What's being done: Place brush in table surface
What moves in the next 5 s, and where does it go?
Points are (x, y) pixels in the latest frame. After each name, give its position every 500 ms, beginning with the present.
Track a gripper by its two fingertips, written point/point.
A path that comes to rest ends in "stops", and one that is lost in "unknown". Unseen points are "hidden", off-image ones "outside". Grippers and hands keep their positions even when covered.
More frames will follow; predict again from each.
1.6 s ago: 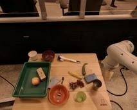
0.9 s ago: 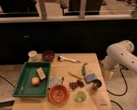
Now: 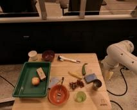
robot gripper: (109, 80)/(105, 80) (102, 78)/(99, 78) (96, 76)/(93, 76) (90, 75)/(88, 74) (87, 74)/(85, 73) (84, 72)/(82, 72) (82, 71)/(80, 70) (80, 70)/(78, 69) (78, 69)/(77, 68) (77, 68)/(75, 67) (76, 67)/(74, 66)

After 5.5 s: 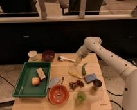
robot gripper: (76, 66)/(74, 65) (76, 67)/(73, 65) (76, 67)/(73, 66) (76, 68)/(73, 66) (77, 69)/(73, 66) (78, 69)/(72, 66) (77, 69)/(72, 65) (75, 68)/(70, 63) (73, 67)/(70, 62) (72, 67)/(69, 62) (72, 66)/(70, 64)

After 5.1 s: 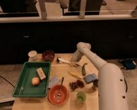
white dish brush with black bristles: (67, 62) (68, 62) (68, 63) (68, 61) (68, 59) (68, 56) (69, 55) (70, 56) (71, 57) (72, 58) (73, 58)
robot gripper: (72, 66)/(70, 64) (72, 66)/(71, 64) (72, 65)/(71, 64) (72, 63)/(71, 61) (73, 60)/(72, 58) (72, 58)/(72, 56) (73, 57)/(72, 55) (74, 57)/(73, 56) (75, 58)/(74, 56) (76, 59)/(75, 57) (77, 60)/(76, 58)

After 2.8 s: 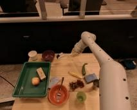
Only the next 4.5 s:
white dish brush with black bristles: (68, 55) (69, 56) (70, 56) (71, 57) (72, 58) (73, 59) (74, 60) (75, 61) (76, 61) (77, 62)
robot gripper: (72, 56)/(72, 55) (73, 57)/(73, 55) (74, 58)/(74, 56) (75, 59)/(75, 57) (77, 59)/(76, 58) (78, 60)/(77, 58) (79, 61)/(78, 59) (80, 61)/(79, 60) (81, 62)/(80, 61) (82, 63)/(81, 61)

